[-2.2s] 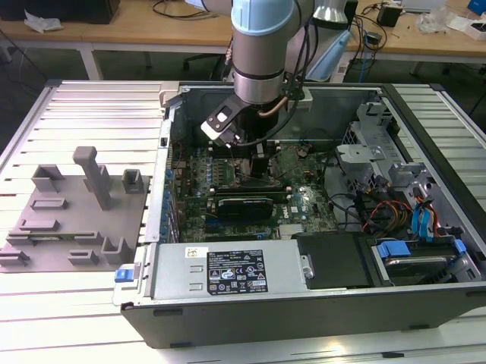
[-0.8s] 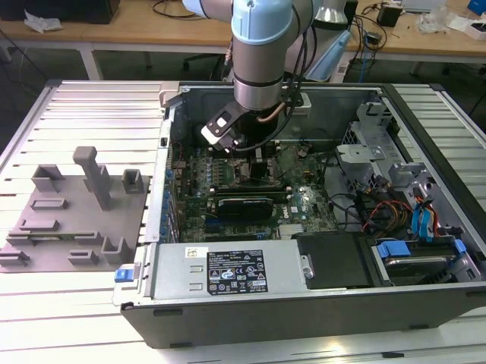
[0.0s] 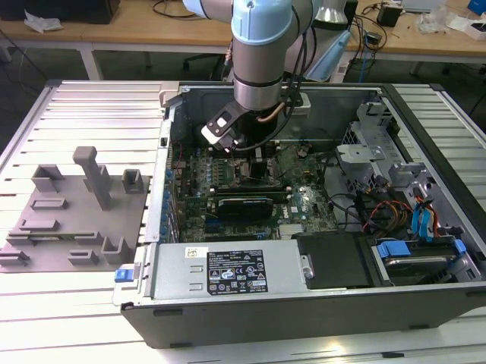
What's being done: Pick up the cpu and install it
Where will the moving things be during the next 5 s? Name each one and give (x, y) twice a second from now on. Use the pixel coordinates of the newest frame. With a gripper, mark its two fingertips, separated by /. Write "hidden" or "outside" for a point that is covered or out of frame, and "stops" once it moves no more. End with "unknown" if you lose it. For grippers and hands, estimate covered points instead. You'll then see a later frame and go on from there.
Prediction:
gripper: (254, 181)/(252, 165) (255, 182)/(253, 166) (255, 182)/(253, 166) (255, 182)/(253, 166) (255, 182)/(253, 166) (255, 182)/(253, 166) (255, 183)/(253, 164) (256, 181)/(253, 163) (256, 177)/(254, 159) (257, 174)/(254, 155) (257, 173)/(254, 155)

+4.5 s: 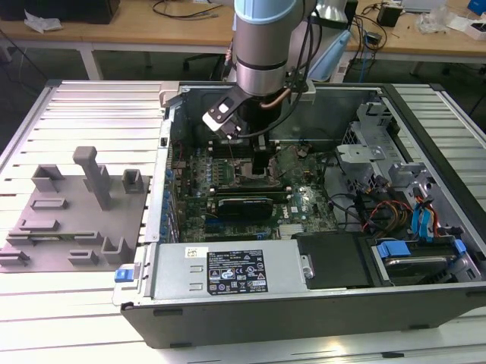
gripper: (257, 174)/(254, 155) (257, 173)/(254, 155) (257, 172)/(254, 156) (256, 165)/(256, 164) (256, 165)/(256, 165) (255, 167)/(255, 167) (255, 170)/(255, 169) stops

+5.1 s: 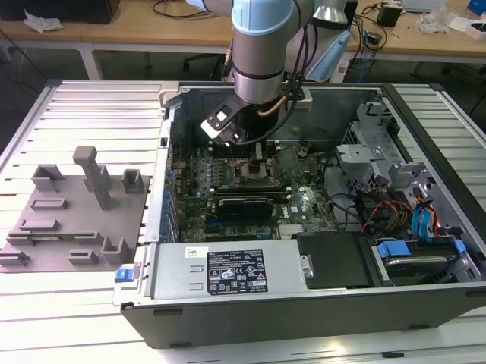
gripper: (254, 170)/(254, 170) (254, 165)/(254, 164) (255, 158)/(255, 158) (255, 158)/(255, 158) (255, 158)/(255, 157) (255, 157)/(255, 157) (256, 150)/(256, 150) (257, 144)/(257, 144) (257, 144)/(257, 144) (259, 144)/(259, 144) (266, 144)/(266, 144)

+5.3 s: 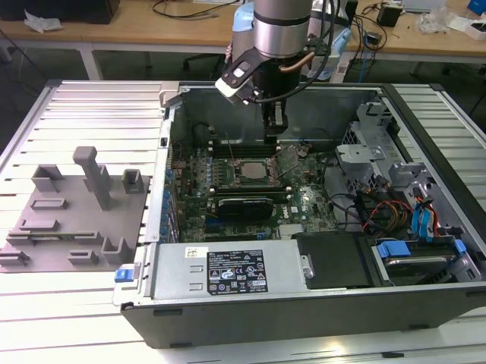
gripper: (269, 144)/(269, 144) (276, 144)/(276, 144) (280, 144)/(280, 143) (285, 144)/(285, 143) (290, 144)/(290, 143) (296, 144)/(296, 143) (299, 144)/(299, 143) (300, 144)/(300, 143) (303, 145)/(303, 145) (305, 150)/(305, 150) (305, 155)/(304, 154)

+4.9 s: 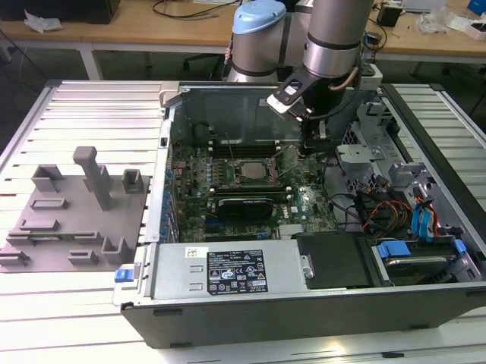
metal CPU socket retention frame: (286, 161) (286, 161) (285, 160) (285, 160) (283, 159) (279, 158) (275, 158) (272, 157) (260, 166) (254, 171) (254, 171)
gripper: (305, 153)/(305, 153) (304, 157)/(304, 157) (304, 157)/(304, 157) (301, 157)/(300, 157) (297, 157)/(297, 157) (291, 157)/(291, 157) (286, 157)/(286, 157) (280, 157)/(280, 157) (272, 157)/(272, 157) stops

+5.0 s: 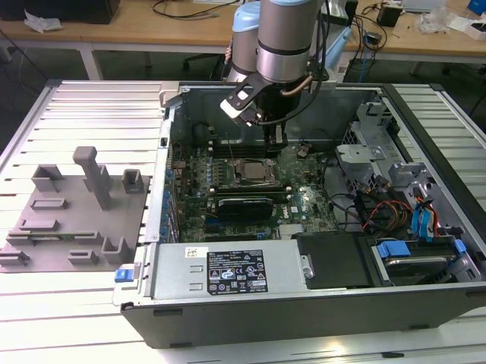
gripper: (269, 158)/(269, 158) (265, 158)/(265, 158) (260, 160)/(260, 160) stops

